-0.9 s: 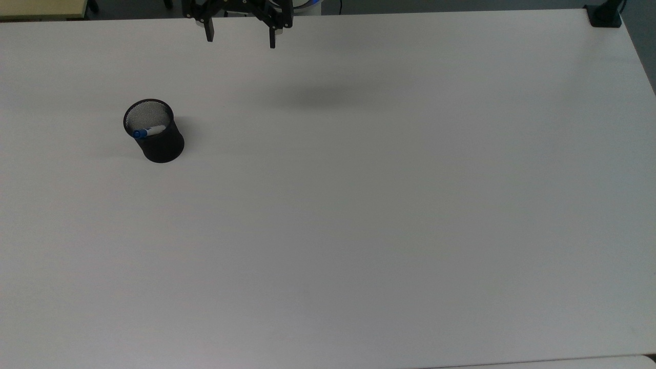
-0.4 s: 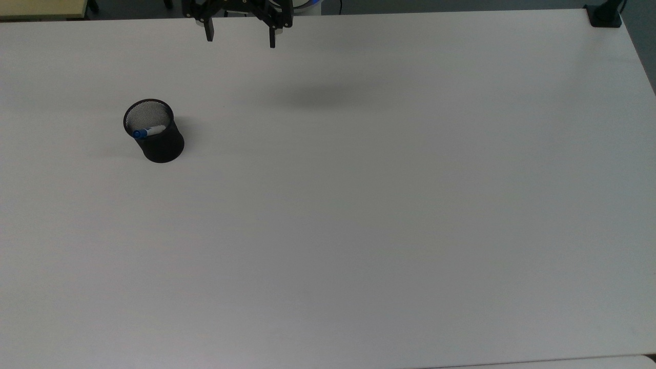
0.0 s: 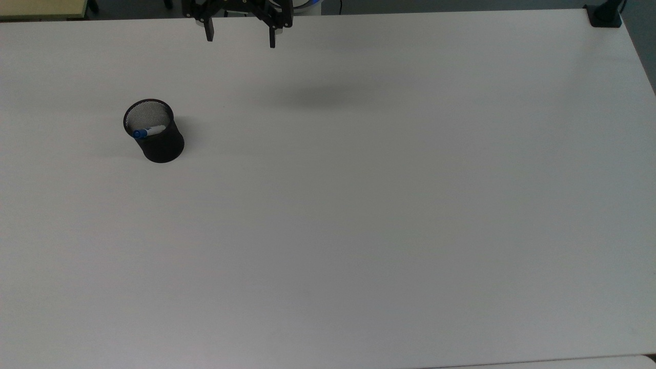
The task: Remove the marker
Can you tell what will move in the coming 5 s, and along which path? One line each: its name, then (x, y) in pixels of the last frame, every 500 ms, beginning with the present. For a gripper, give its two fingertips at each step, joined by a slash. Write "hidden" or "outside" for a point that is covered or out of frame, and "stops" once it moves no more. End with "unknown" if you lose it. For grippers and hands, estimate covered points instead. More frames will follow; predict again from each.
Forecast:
blue and white marker: (150, 131) (150, 131) (150, 131) (150, 131) (150, 131) (151, 131) (147, 129) (129, 111) (162, 75) (232, 67) (257, 104)
gripper: (214, 38)/(270, 44) (207, 37)/(263, 44) (149, 40)/(206, 46) (110, 97)/(165, 106) (121, 124)/(169, 133) (128, 142)/(164, 149) (133, 144)/(142, 145) (111, 126)/(121, 128) (123, 78)/(133, 80) (224, 94)/(233, 94) (249, 135)/(257, 135)

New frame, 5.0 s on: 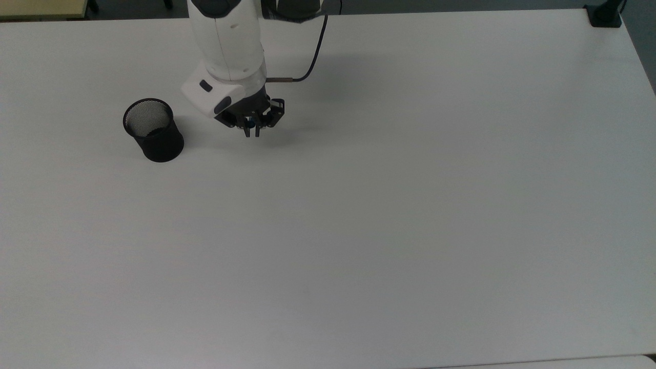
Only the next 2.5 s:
blue and white marker: (256, 103) (260, 116) (264, 129) stops
gripper: (249, 133)/(257, 133) (252, 147)/(260, 147) (235, 148)/(272, 148) (213, 112)/(264, 116) (206, 41)/(260, 52) (207, 25)/(263, 34)

